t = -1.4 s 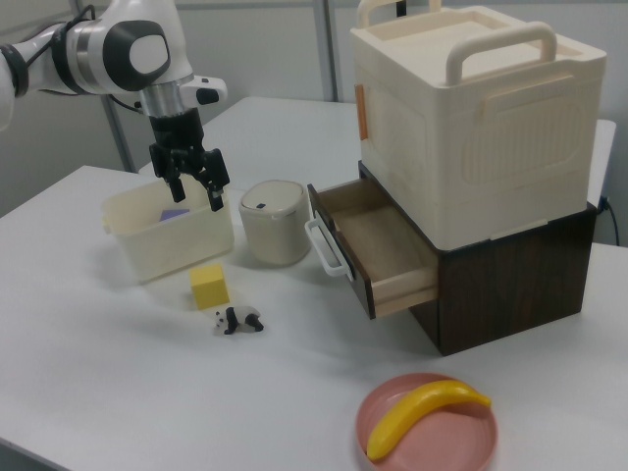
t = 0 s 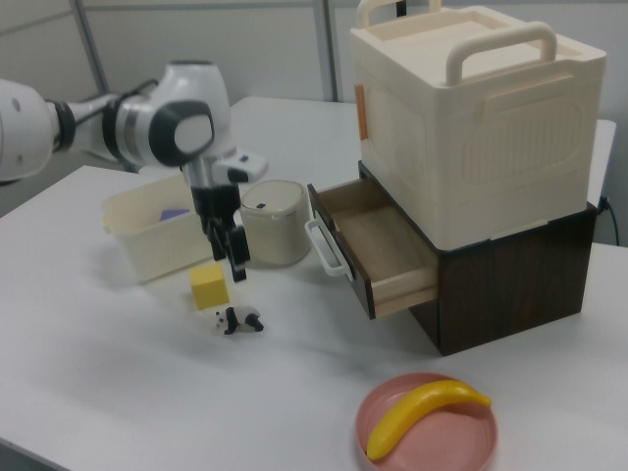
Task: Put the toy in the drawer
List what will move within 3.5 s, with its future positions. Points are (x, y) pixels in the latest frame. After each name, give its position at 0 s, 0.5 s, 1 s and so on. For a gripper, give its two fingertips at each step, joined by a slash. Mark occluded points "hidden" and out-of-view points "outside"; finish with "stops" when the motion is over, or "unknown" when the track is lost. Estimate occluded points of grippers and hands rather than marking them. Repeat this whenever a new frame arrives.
black and white toy panda: (238, 320) (238, 320) (240, 317) (242, 310) (271, 280) (313, 238) (355, 200) (385, 228)
black robot gripper: (219, 259)/(239, 281) (231, 291)/(245, 311) (239, 308)/(248, 323) (240, 302)/(247, 313) (268, 273)/(274, 282) (309, 232)/(316, 241) (349, 195)/(356, 203) (371, 223)/(380, 235)

